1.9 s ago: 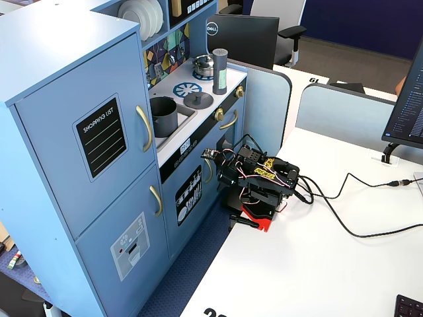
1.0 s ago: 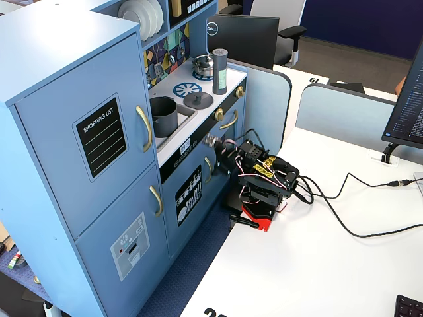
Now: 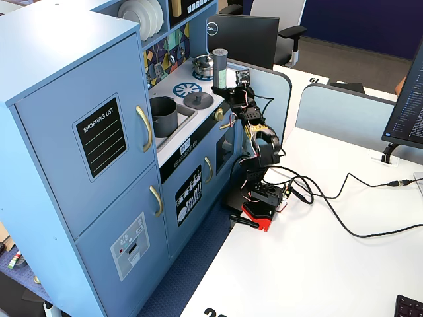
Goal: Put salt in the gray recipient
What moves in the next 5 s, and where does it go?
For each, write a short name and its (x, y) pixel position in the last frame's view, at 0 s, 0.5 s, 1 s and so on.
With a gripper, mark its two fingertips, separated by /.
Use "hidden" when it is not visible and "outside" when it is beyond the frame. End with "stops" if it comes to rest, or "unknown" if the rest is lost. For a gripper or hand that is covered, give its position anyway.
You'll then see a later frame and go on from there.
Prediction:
gray salt shaker: (220, 71) (220, 71) (220, 71) (218, 70) (204, 59) (176, 73) (165, 79) (160, 83) (157, 87) (157, 84) (157, 89)
black robot gripper: (211, 88)/(225, 86) (205, 77)/(225, 76) (205, 72)/(223, 70) (207, 69)/(223, 68) (194, 55)/(208, 63) (166, 62)/(172, 79) (156, 66)/(159, 86) (153, 68)/(154, 89) (151, 72)/(151, 93) (151, 69)/(149, 90) (152, 76)/(150, 96)

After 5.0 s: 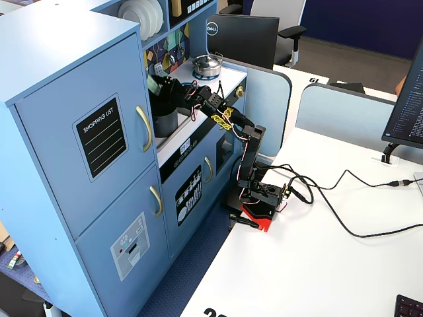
gray salt shaker: (157, 89) (156, 86) (162, 73) (177, 64) (194, 65) (211, 65) (217, 68) stops
black robot gripper: (152, 76)/(150, 96) (151, 73)/(149, 93) (156, 59)/(159, 79) (169, 54)/(177, 69) (185, 59)/(196, 67) (201, 63)/(215, 65) (207, 67)/(222, 66) (207, 69)/(223, 68) (206, 77)/(223, 75) (210, 119)/(221, 117) (207, 172)/(218, 170)

